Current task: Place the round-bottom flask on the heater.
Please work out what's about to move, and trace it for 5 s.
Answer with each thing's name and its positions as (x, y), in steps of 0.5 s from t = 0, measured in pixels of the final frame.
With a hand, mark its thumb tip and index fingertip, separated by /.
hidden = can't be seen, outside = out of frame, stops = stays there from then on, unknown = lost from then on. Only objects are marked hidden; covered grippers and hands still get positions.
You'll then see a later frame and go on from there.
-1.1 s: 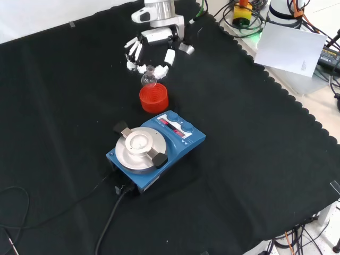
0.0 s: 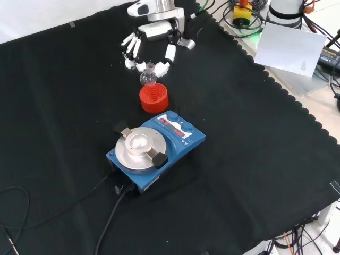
clear glass round-bottom flask: (148, 75) (143, 89) (138, 102) (133, 116) (135, 120) (139, 127) (140, 131) (140, 133) (140, 135) (139, 137) (138, 139)
white five-fingered robot hand: (156, 72)/(143, 69) (151, 85)/(138, 83) (147, 97)/(133, 96) (142, 109)/(127, 110) (144, 113)/(130, 115) (147, 121)/(133, 123) (147, 124)/(134, 127) (147, 126)/(134, 129) (147, 128)/(133, 131) (147, 130)/(133, 133) (144, 130)/(125, 135)

